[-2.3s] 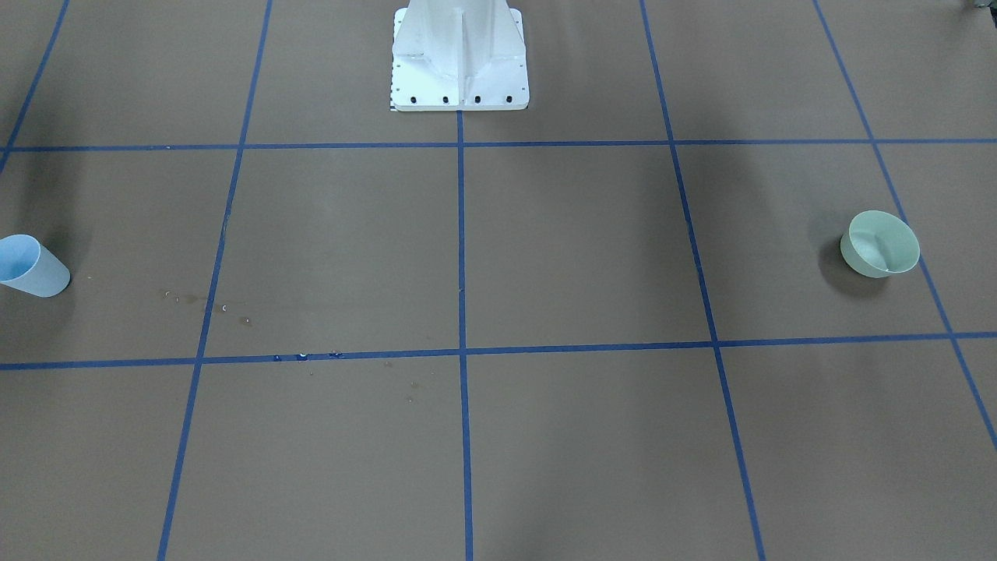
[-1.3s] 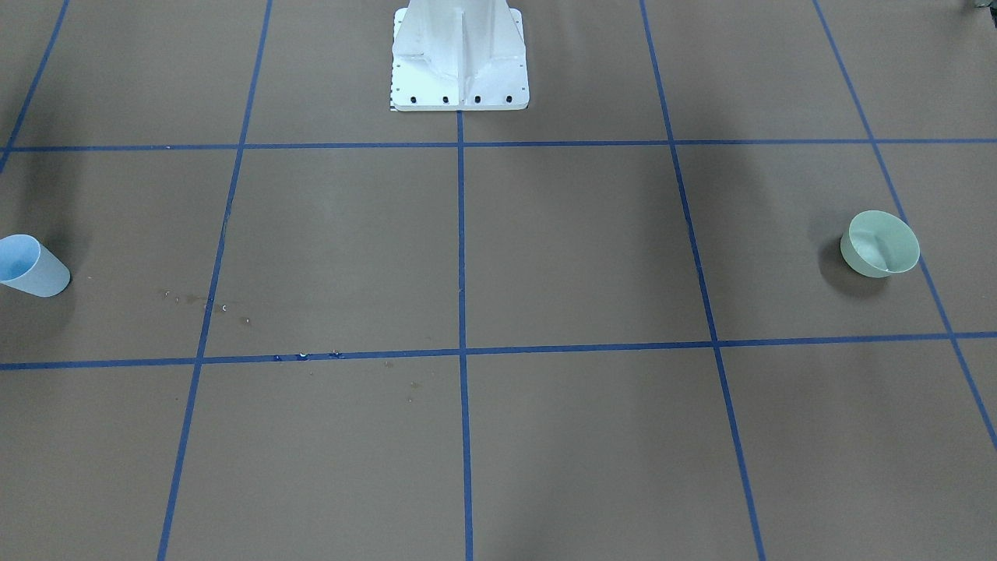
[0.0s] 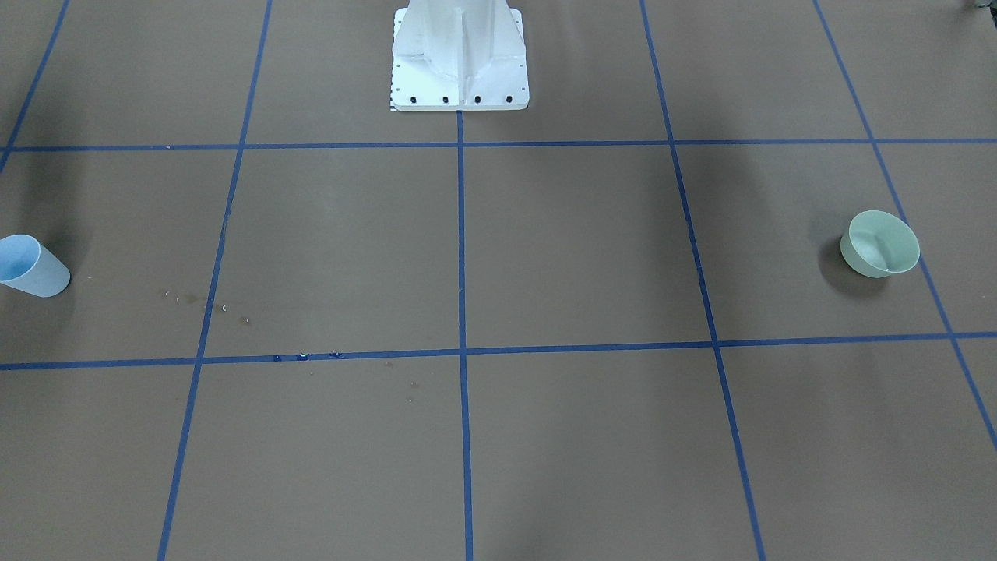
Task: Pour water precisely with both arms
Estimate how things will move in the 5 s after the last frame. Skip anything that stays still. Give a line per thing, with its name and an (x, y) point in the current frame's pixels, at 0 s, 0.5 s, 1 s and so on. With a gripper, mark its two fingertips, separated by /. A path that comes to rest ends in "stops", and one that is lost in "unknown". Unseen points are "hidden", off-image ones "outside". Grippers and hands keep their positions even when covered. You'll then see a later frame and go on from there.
pale green bowl: (880, 245) (880, 245) (880, 245) (880, 245) (880, 245) (880, 245) (876, 248) (863, 258) (746, 269) (576, 279) (504, 292)
robot's left gripper: outside outside outside/(994, 240) (966, 231)/(922, 231) (934, 226)/(892, 225) (920, 230)/(878, 230) (892, 234)/(882, 235) (883, 245)/(882, 245) (814, 275)/(813, 276) (595, 265)/(593, 266) (503, 285)/(502, 286)

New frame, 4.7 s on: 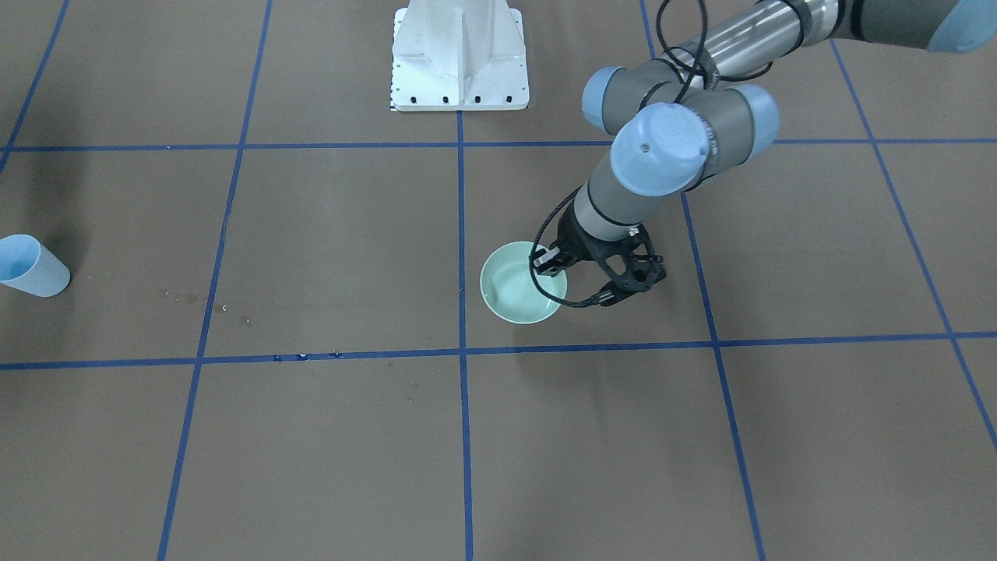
pale green bowl: (522, 282) (495, 297) (468, 311) stops
robot's left gripper: (557, 269)/(556, 270) (495, 292)/(493, 292) (495, 298)/(491, 299) (524, 297)/(486, 312) (581, 260)/(526, 282) (617, 219)/(560, 238) (625, 216)/(569, 234) (630, 215)/(574, 234) (633, 215)/(577, 235) stops
robot's right gripper: outside outside outside outside outside outside (27, 205)/outside (59, 210)/(2, 205) (61, 217)/(3, 211) (55, 226)/outside (51, 232)/outside

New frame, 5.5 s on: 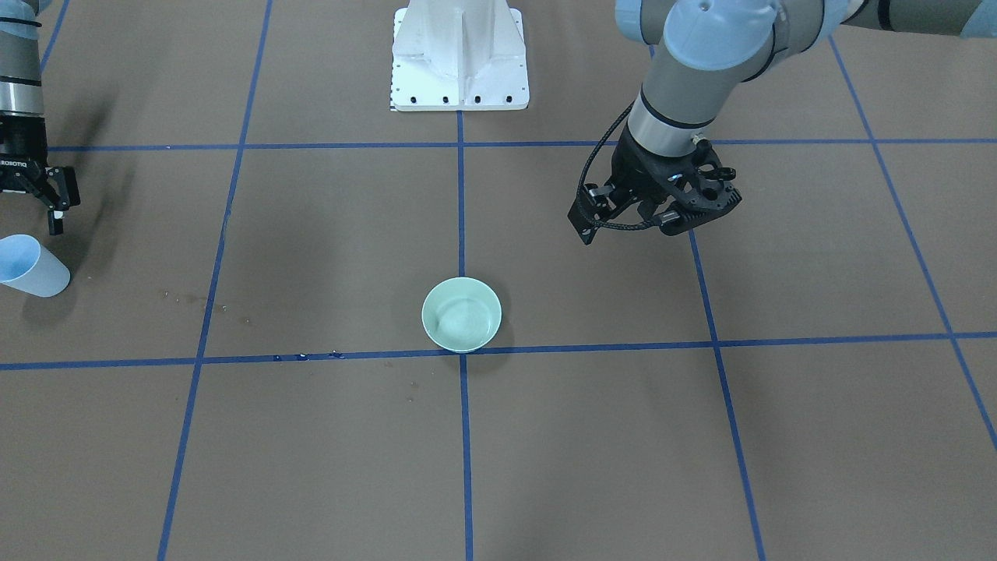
light blue cup: (31, 266) (31, 266) (31, 266) (31, 266) (31, 266) (31, 266) (31, 266) (30, 267) (24, 271) (18, 275) (43, 297)
robot's left gripper: (641, 217)/(587, 238) (643, 219)/(589, 239) (644, 219)/(589, 240) (643, 219)/(589, 239) (644, 219)/(590, 239) (645, 219)/(590, 240) (646, 219)/(592, 240) (647, 219)/(593, 240) (648, 219)/(594, 241) (648, 218)/(594, 239) (669, 212)/(613, 229)
robot's right gripper: (53, 234)/outside (58, 238)/outside (70, 247)/(8, 245) (74, 251)/(12, 249) (75, 252)/(13, 251) (62, 255)/outside (61, 261)/outside (62, 276)/outside (59, 282)/outside (44, 289)/outside (55, 308)/(5, 316)

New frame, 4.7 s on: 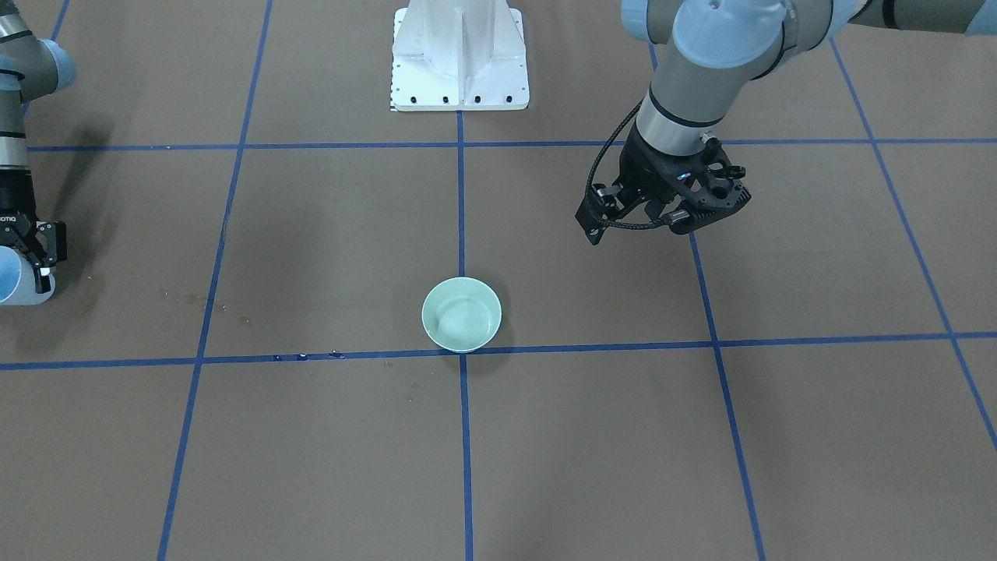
light blue cup: (16, 276) (56, 307) (146, 307) (269, 286) (339, 276) (377, 275) (414, 273) (430, 271) (424, 267) (418, 263) (413, 257)
robot's left gripper: (648, 217)/(594, 238) (694, 209)/(637, 224) (769, 209)/(708, 218) (821, 214)/(758, 221) (845, 215)/(780, 222) (873, 216)/(808, 225) (886, 220)/(821, 230) (893, 225)/(828, 234) (909, 230)/(844, 240) stops
robot's right gripper: (41, 292)/outside (77, 316)/(24, 329) (189, 337)/(135, 364) (318, 298)/(275, 330) (372, 257)/(337, 287) (409, 241)/(380, 269) (428, 258)/(403, 285) (430, 268)/(406, 295) (429, 263)/(405, 290) (426, 257)/(402, 282) (410, 252)/(388, 276)

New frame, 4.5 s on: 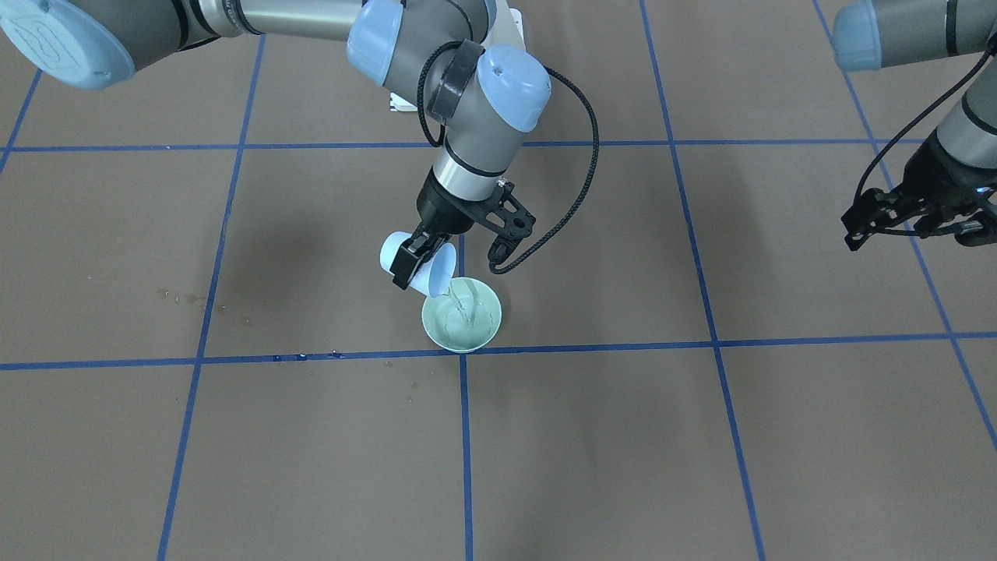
light blue cup: (418, 263) (413, 257) (413, 251) (424, 248) (347, 241) (212, 231) (152, 236) (98, 242) (44, 248) stops
robot's right gripper: (425, 257)/(401, 282) (409, 252)/(388, 276) (415, 248)/(398, 271) (433, 248)/(415, 271) (415, 242)/(382, 265) (265, 245)/(211, 257) (62, 267)/(5, 266) (32, 273)/outside (59, 269)/(9, 265) (66, 268)/(16, 265) (67, 269)/(18, 265)

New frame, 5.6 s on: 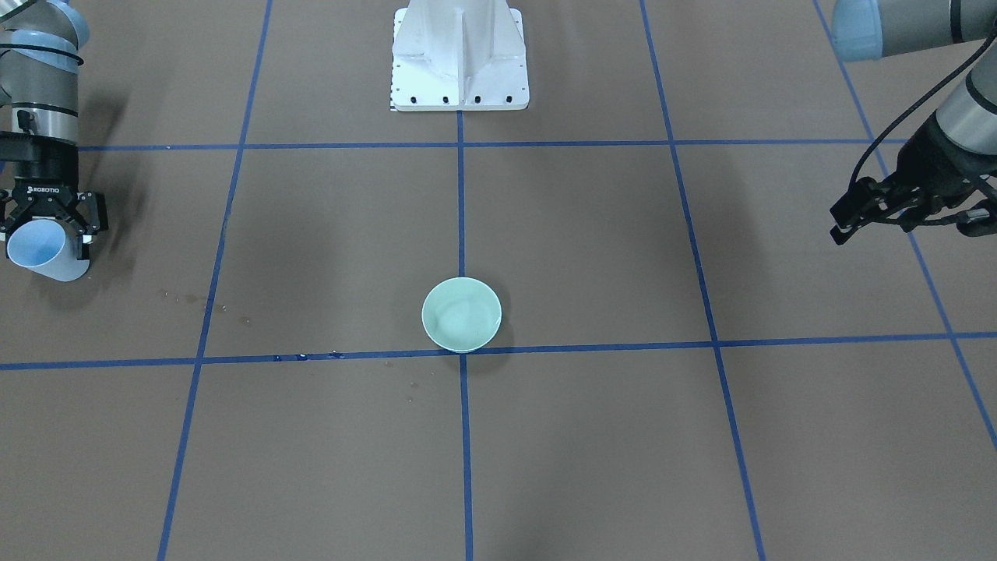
pale green bowl: (461, 315) (461, 315) (461, 315) (461, 315) (461, 315) (461, 315) (461, 315) (461, 315) (466, 314) (524, 308) (581, 302)
robot's left gripper: (899, 227)/(836, 238) (899, 228)/(836, 238) (897, 226)/(834, 236) (887, 232)/(823, 241) (805, 256)/(741, 262) (646, 262)/(587, 266) (549, 283)/(494, 288) (523, 310)/(471, 314) (508, 314)/(482, 316) (501, 321)/(500, 321) (592, 307)/(591, 307)
robot's right gripper: (79, 260)/(15, 258) (71, 250)/(4, 251) (69, 238)/outside (6, 248)/outside outside outside outside outside outside outside outside

